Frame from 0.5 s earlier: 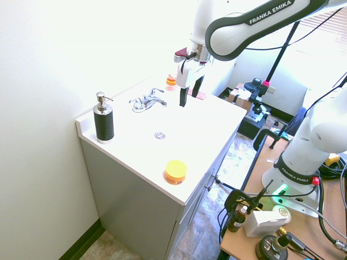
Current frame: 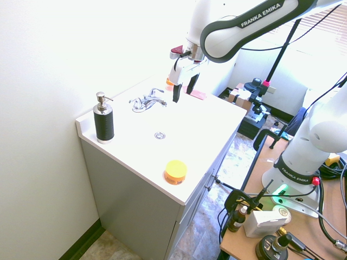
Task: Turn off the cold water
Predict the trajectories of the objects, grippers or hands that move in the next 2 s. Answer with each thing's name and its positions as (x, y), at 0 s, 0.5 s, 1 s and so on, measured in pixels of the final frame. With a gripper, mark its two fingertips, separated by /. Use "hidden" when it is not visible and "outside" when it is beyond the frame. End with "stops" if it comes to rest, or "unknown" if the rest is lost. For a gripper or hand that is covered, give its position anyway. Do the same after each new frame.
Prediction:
robot gripper: (176, 102)/(189, 94) (161, 93)/(175, 86) (160, 91)/(174, 84) (163, 91)/(177, 84) (161, 87)/(176, 80)

